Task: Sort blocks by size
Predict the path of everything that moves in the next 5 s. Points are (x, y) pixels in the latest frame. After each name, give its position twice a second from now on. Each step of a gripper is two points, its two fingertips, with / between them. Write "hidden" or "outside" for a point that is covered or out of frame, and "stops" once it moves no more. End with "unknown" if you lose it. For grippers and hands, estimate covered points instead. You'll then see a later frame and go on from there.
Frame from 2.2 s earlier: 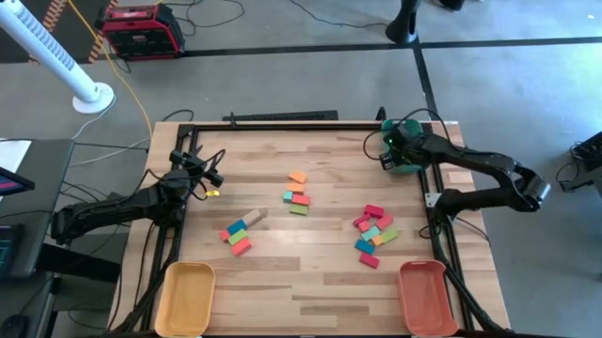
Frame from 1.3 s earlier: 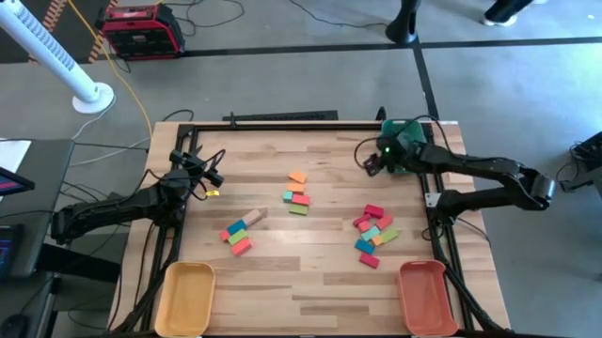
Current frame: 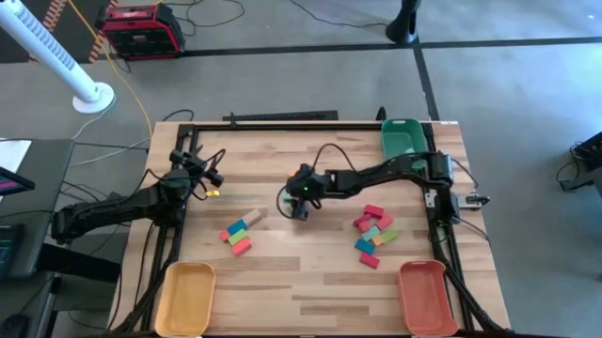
small teal cube: (288, 196) (288, 197) (285, 199) (277, 189) (267, 177) (267, 177) (267, 177) (267, 177) (267, 177) (267, 177) hidden
small red cube: (225, 235) (225, 235) (225, 235) (215, 242) (203, 252) stops
robot's right gripper: (286, 201)/(289, 187) (286, 204)/(288, 191) (288, 205)/(289, 196) (288, 204)/(289, 198) (279, 202)/(281, 192) (269, 187)/(273, 172) (258, 179)/(264, 166) (261, 174)/(269, 159) (264, 177)/(273, 163) (266, 179)/(275, 166) (272, 182)/(280, 170)

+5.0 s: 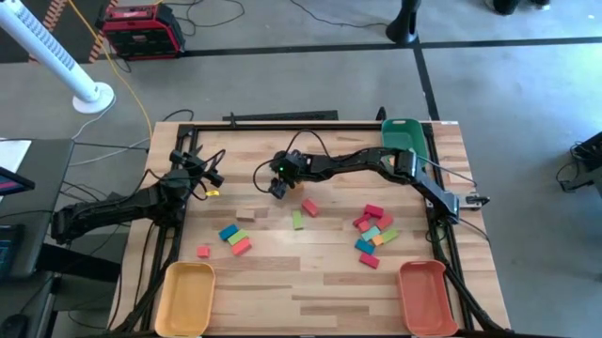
robot's left gripper: (204, 146)/(217, 154) (204, 146)/(217, 154) (204, 146)/(217, 154) (204, 146)/(217, 154) (204, 146)/(217, 154) (204, 146)/(217, 154) (204, 146)/(217, 154) (204, 146)/(217, 154) (205, 147)/(218, 154) (223, 149)/(232, 159) (230, 155)/(236, 169)
robot's right gripper: (272, 182)/(280, 170) (275, 183)/(283, 171) (267, 176)/(276, 165) (263, 164)/(274, 155) (260, 163)/(269, 151) (276, 159)/(282, 146) (285, 172)/(290, 159) (294, 193)/(297, 178) (304, 213)/(305, 197) (308, 224)/(308, 207) (316, 220)/(319, 202)

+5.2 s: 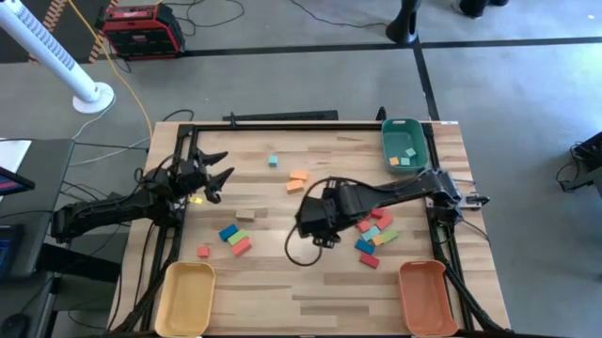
small teal cube: (273, 161) (273, 161) (273, 161) hidden hidden hidden (280, 176) (282, 176) hidden hidden hidden
orange rectangular block: (294, 186) (294, 186) (294, 186) (294, 186) (294, 186) (294, 186) (294, 186) (296, 186) (302, 188) (309, 191) hidden
robot's left gripper: (228, 154)/(233, 168) (248, 152)/(253, 167) (267, 148)/(273, 159) (272, 151)/(280, 159) (282, 161)/(290, 169) (284, 164)/(291, 173) (272, 173)/(279, 181) (277, 173)/(284, 181) (297, 180)/(302, 187) (303, 177)/(307, 186) (276, 171)/(281, 181)
robot's right gripper: (323, 219)/(328, 200) (338, 211)/(346, 192) (349, 208)/(359, 190) (352, 211)/(361, 196) (346, 214)/(355, 198) (341, 216)/(350, 199) (329, 215)/(336, 198) (314, 216)/(320, 199) (311, 208)/(318, 192) (313, 208)/(320, 191) (308, 203)/(311, 186)

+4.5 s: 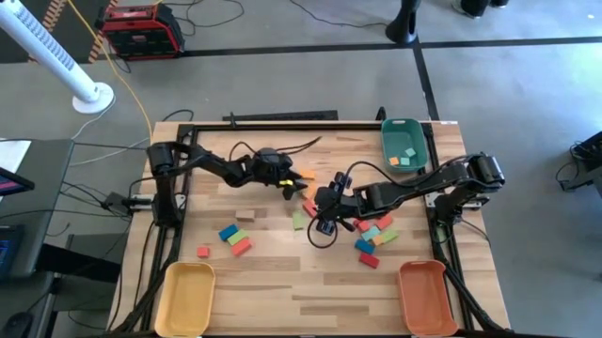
robot's left gripper: (303, 177)/(307, 186) (276, 171)/(281, 181) (258, 176)/(263, 186) (258, 180)/(263, 189) (259, 181)/(264, 191) (259, 183)/(263, 193) (262, 188)/(265, 199) (263, 191)/(266, 202) stops
robot's right gripper: (313, 208)/(320, 191) (308, 203)/(311, 186) (299, 198)/(301, 182) (296, 198)/(297, 183) (297, 196)/(298, 186) (301, 192)/(302, 183) (341, 177)/(344, 168) (386, 157)/(395, 152) (402, 156)/(411, 152) (401, 156)/(413, 150) (389, 152)/(402, 145)

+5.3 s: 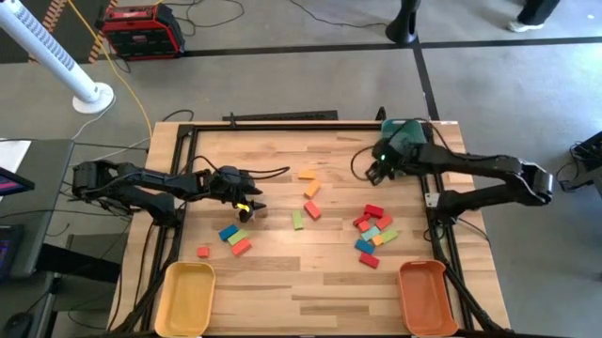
green rectangular block: (388, 236) (388, 236) hidden hidden hidden hidden hidden hidden hidden (403, 232) (403, 232)
robot's right gripper: (372, 166)/(383, 156) (358, 221)/(362, 206) (370, 251)/(373, 236) (375, 251)/(377, 236) (376, 246)/(378, 230) (377, 244)/(376, 229) (378, 241)/(376, 228) (378, 238)/(378, 229) (369, 231)/(369, 222) (370, 192)/(374, 183) (375, 162)/(381, 156)

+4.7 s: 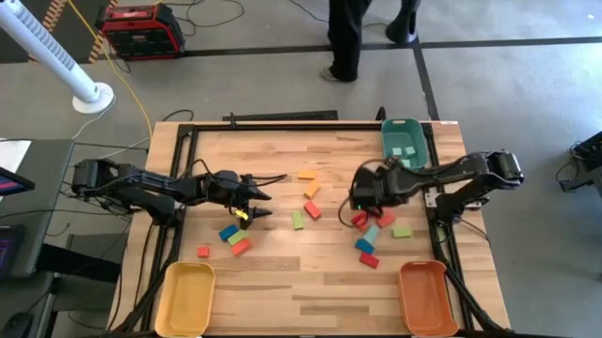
robot's right gripper: (372, 179)/(377, 171) (381, 153)/(387, 147) (392, 143)/(400, 138) (394, 140)/(403, 136) (395, 145)/(403, 141) (399, 149)/(407, 145) (394, 150)/(406, 144) (389, 151)/(402, 145) (381, 150)/(393, 142) (363, 187)/(371, 174) (366, 223)/(372, 209)

